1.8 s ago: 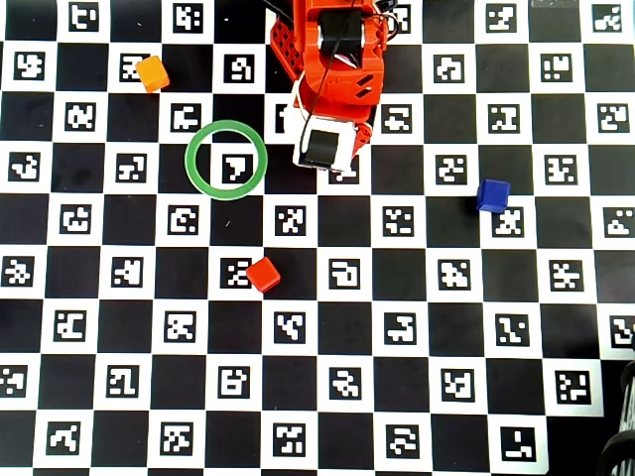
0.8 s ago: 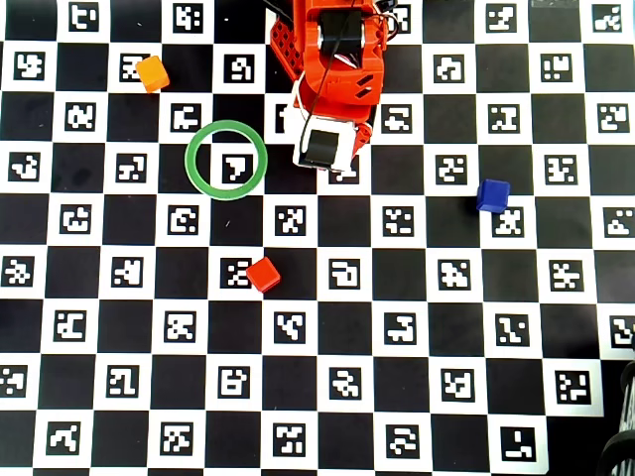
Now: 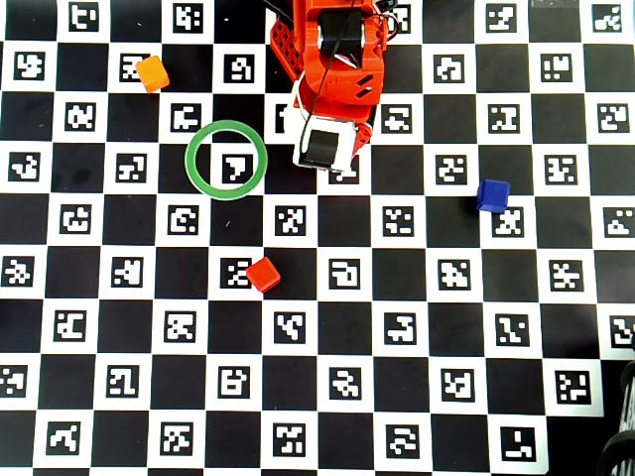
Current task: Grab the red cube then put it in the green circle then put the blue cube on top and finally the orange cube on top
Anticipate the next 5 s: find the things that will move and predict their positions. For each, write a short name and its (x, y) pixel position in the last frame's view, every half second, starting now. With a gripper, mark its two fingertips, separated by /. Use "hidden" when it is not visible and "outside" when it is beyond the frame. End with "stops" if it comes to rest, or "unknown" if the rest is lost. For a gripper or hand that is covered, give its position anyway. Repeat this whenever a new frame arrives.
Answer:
red robot gripper: (332, 146)/(338, 148) (332, 146)/(338, 148) (332, 146)/(338, 148) (342, 149)/(348, 149) (346, 163)/(354, 164) (318, 189)/(323, 213) (288, 216)/(290, 263) (258, 243)/(257, 313) (257, 250)/(269, 319) (257, 256)/(283, 321) (258, 261)/(298, 323)

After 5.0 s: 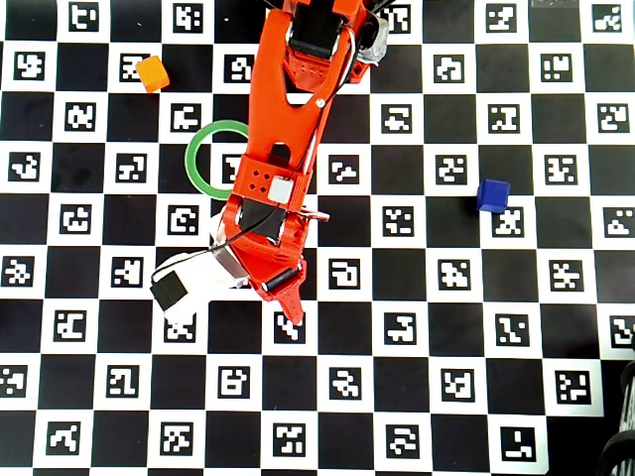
red robot gripper: (258, 262)/(299, 323) (259, 263)/(282, 295) (248, 225)/(261, 254) (235, 177)/(239, 209) (226, 148)/(225, 181) (226, 147)/(225, 178) (228, 147)/(227, 179) (229, 147)/(229, 179) (229, 147)/(230, 178) (224, 145)/(221, 188) (213, 140)/(203, 202)

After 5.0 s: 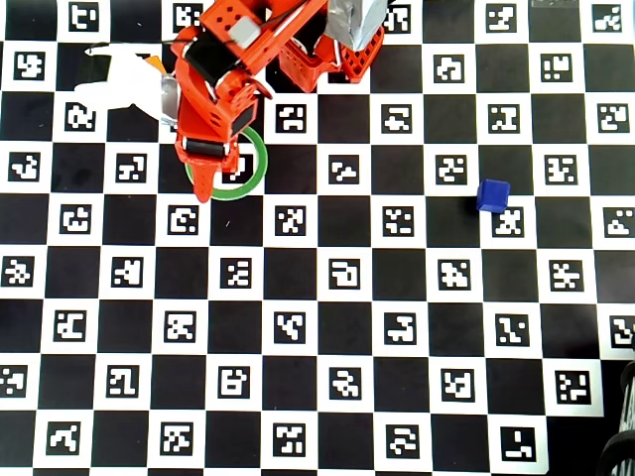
red robot gripper: (213, 140)/(203, 202) (307, 171)/(291, 245) (446, 196)/(443, 274) (470, 189)/(457, 261) (493, 182)/(471, 248) (503, 179)/(485, 241) (503, 179)/(490, 244) (501, 181)/(494, 249) (499, 186)/(492, 252) (497, 187)/(491, 237) (450, 184)/(447, 221)

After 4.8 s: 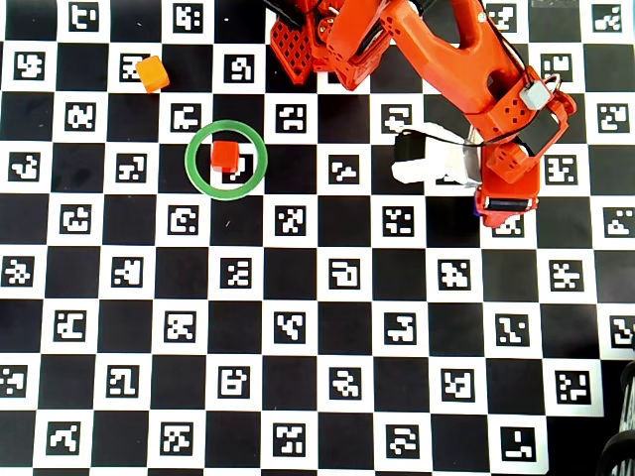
blue cube: (490, 200) hidden hidden hidden (195, 149) (208, 148) (222, 150) stops
red robot gripper: (495, 188)/(491, 226) (382, 177)/(380, 214) (269, 166)/(269, 201) (181, 153)/(181, 188) (195, 139)/(189, 175) (209, 138)/(204, 174) (223, 139)/(219, 175) stops

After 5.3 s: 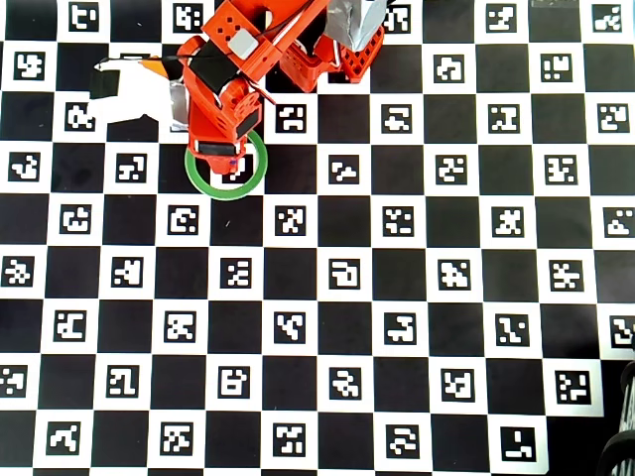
red robot gripper: (224, 139)/(220, 174) (223, 139)/(219, 175) (223, 136)/(217, 189) (210, 120)/(194, 180) (179, 81)/(141, 136) (161, 54)/(107, 100) (161, 48)/(102, 84) (157, 50)/(103, 91) (152, 55)/(116, 109) (154, 55)/(132, 116) (161, 55)/(138, 113)

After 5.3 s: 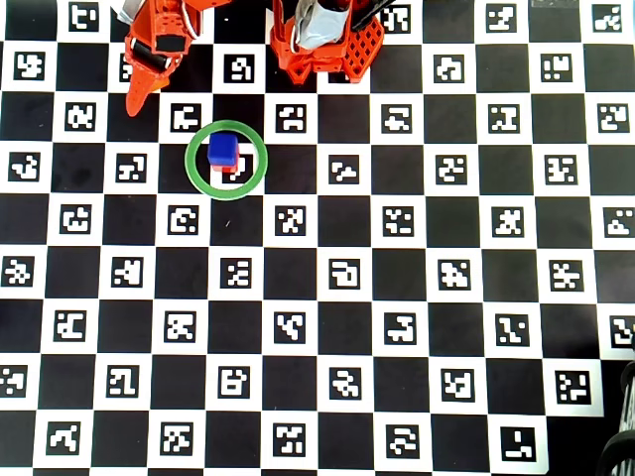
orange cube: (152, 73) (152, 72) (153, 71) hidden hidden hidden (211, 136) (220, 138) stops
red robot gripper: (164, 60)/(130, 115) (165, 62)/(138, 103) (167, 64)/(146, 90) (175, 81)/(157, 110) (183, 98)/(168, 130) (190, 115)/(179, 150) (223, 125)/(219, 161) (229, 129)/(226, 164) (228, 126)/(222, 172) (227, 124)/(218, 180) (226, 122)/(215, 185)

